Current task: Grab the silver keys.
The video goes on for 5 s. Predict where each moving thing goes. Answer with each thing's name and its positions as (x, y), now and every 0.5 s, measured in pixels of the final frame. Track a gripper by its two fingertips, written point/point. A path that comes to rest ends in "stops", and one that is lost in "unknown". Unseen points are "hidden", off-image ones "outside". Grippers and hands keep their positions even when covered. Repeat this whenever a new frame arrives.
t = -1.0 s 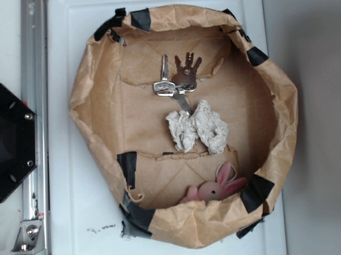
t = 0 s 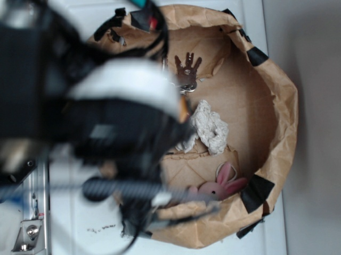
bunch of silver keys: (178, 82) (178, 82) (178, 82) (178, 82) (178, 82) hidden hidden hidden (176, 83) (171, 85) (170, 85)
robot's right gripper: (137, 105)/(150, 174) (137, 67)/(159, 118) (138, 66)/(160, 117) (139, 66)/(162, 116) (163, 79)/(188, 124) (158, 62)/(182, 106) (180, 45)/(204, 88) (188, 46)/(210, 89) (169, 63)/(184, 107) (167, 61)/(183, 105) (166, 69)/(177, 97)

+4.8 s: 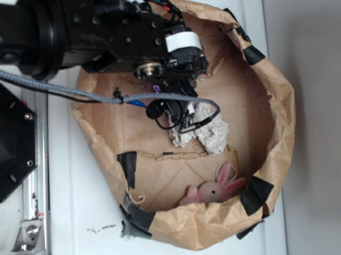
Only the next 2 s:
crumpled white paper: (199, 126) (200, 122) (200, 119) (195, 119) (191, 119)
robot's right gripper: (167, 64)/(181, 102) (164, 78)/(170, 93) (160, 83)/(164, 95) (156, 90)/(161, 102) (149, 95)/(155, 109)

